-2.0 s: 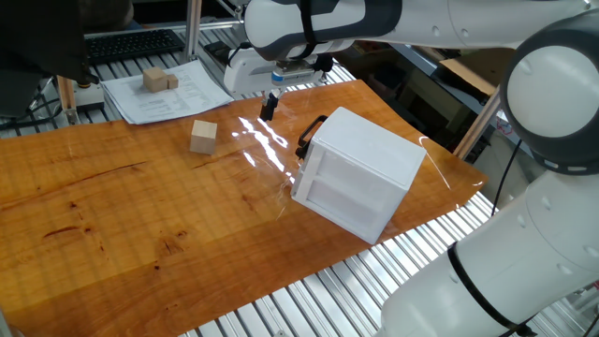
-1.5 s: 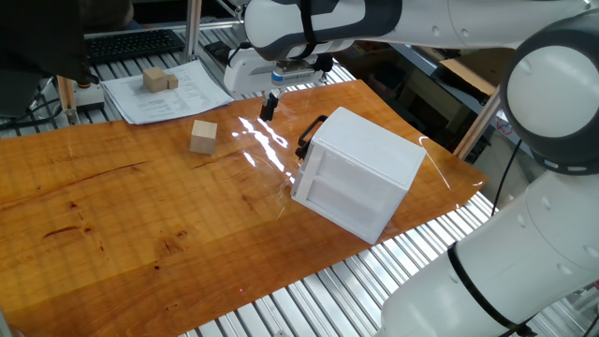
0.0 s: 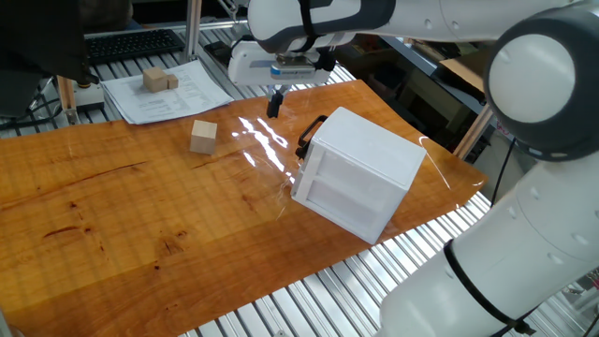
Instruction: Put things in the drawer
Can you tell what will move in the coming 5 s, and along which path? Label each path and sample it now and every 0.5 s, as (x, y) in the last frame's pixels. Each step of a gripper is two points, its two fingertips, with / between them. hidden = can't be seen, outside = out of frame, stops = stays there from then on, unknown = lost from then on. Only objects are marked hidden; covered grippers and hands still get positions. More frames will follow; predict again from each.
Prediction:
gripper: (272, 117)/(272, 117) (273, 110)/(273, 110) (274, 105)/(274, 105) (274, 105)/(274, 105) (273, 105)/(273, 105) (273, 105)/(273, 105) (275, 106)/(275, 106) (284, 107)/(284, 107) (292, 107)/(292, 107) stops

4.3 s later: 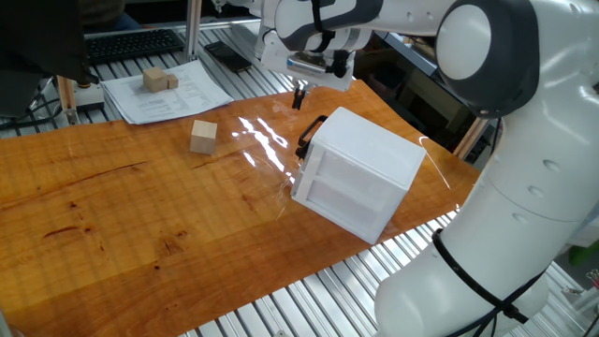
gripper: (296, 108)/(296, 108) (296, 108)/(296, 108) (296, 108)/(296, 108) (296, 108)/(296, 108) (296, 108)/(296, 108) (310, 116)/(278, 105) (308, 120)/(277, 108) (307, 122)/(276, 110) (309, 125)/(279, 113) stops

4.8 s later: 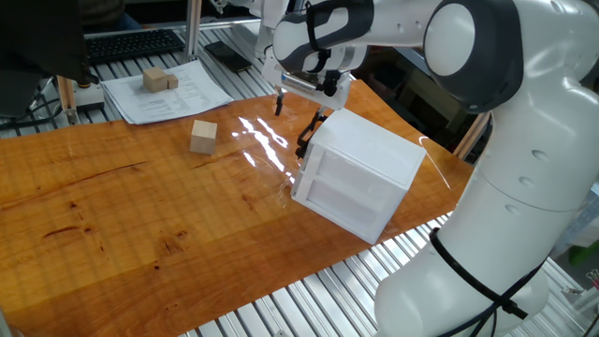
white drawer with black handle: (358, 159) (356, 158) (355, 157) (353, 156) (351, 155) (348, 154) (344, 152) stops
gripper: (310, 128)/(280, 116) (309, 130)/(279, 118) (308, 130)/(277, 117) (304, 127)/(274, 114) (302, 126)/(272, 113) (299, 125)/(269, 111) (296, 124)/(266, 110) stops

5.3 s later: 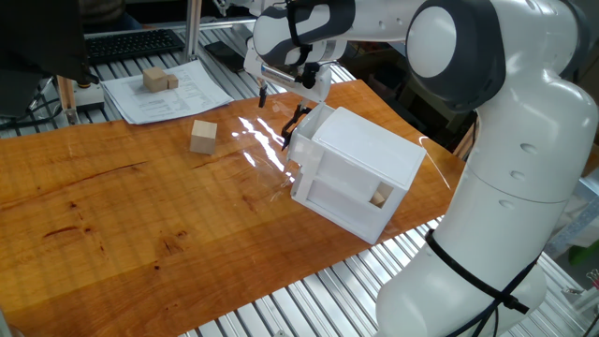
gripper: (293, 120)/(263, 108) (293, 121)/(263, 108) (293, 121)/(263, 108) (292, 121)/(262, 108) (287, 117)/(257, 104) (282, 112)/(252, 99) (279, 111)/(249, 98) (269, 108)/(238, 96) (261, 103)/(228, 94) (255, 101)/(221, 94) (249, 104)/(215, 97)

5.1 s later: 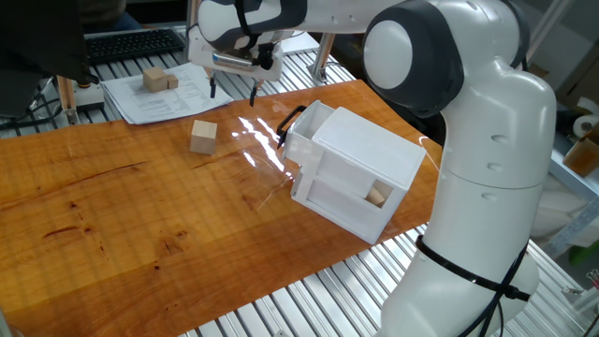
gripper: (249, 104)/(215, 97) (249, 104)/(215, 98) (249, 104)/(214, 98) (248, 104)/(214, 98) (240, 109)/(206, 103) (232, 115)/(198, 109) (227, 119)/(194, 113) (226, 122)/(192, 116) (221, 127)/(188, 121) (220, 130)/(187, 124) (220, 133)/(187, 127)

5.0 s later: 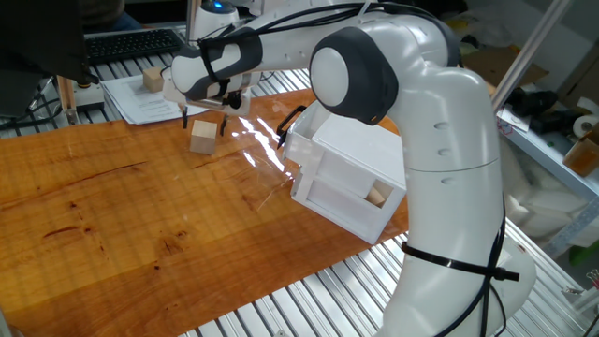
light wooden cube: (203, 137) (203, 137) (203, 137) (202, 137) (202, 137) (203, 134) (207, 123) (213, 113) (219, 110) (236, 100) (242, 99)
gripper: (219, 133)/(187, 127) (219, 135)/(187, 130) (219, 137)/(187, 132) (219, 137)/(187, 132) (219, 137)/(187, 132) (214, 134)/(193, 131) (218, 121)/(196, 118) (227, 110)/(205, 106) (231, 109)/(210, 105) (248, 99)/(226, 94) (258, 98)/(236, 93)

